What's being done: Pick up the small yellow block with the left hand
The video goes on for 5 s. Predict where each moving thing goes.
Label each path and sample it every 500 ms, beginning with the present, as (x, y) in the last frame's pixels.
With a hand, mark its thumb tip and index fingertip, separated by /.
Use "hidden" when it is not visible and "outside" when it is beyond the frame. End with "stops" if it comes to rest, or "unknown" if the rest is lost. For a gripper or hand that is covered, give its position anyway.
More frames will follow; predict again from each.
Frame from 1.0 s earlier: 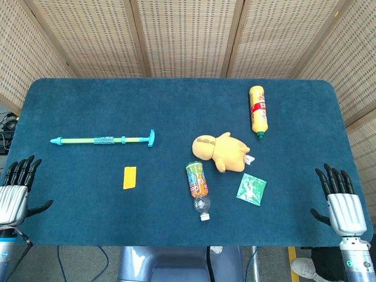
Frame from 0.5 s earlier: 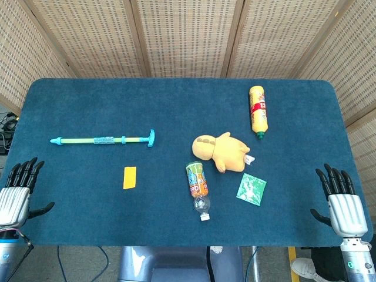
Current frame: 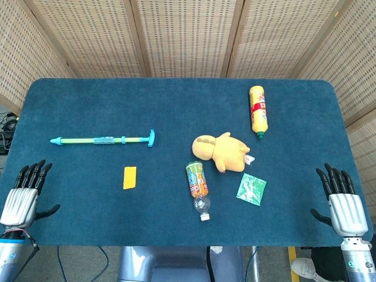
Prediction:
left hand: (60, 205)/(52, 164) (85, 206)/(85, 167) (116, 194)/(121, 162) (126, 192)/(133, 161) (130, 188)/(138, 158) (128, 184)/(137, 156) (129, 183)/(136, 163) (131, 186)/(132, 180) (130, 186)/(130, 180) (129, 186)/(128, 183) (128, 186)/(127, 184)
right hand: (311, 210)/(317, 169) (310, 210)/(316, 170) (313, 209)/(320, 168) (315, 207)/(325, 166) (318, 207)/(329, 165) stops

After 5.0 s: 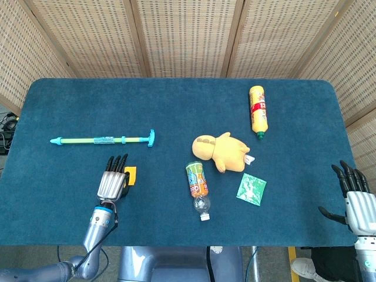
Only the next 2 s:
small flat yellow piece: (130, 176) (129, 176) (129, 172) (128, 168) (123, 146)
left hand: (128, 186)/(127, 184) (128, 184)/(126, 183) (126, 174)/(123, 173) (124, 166)/(122, 165) (119, 146)/(116, 145)

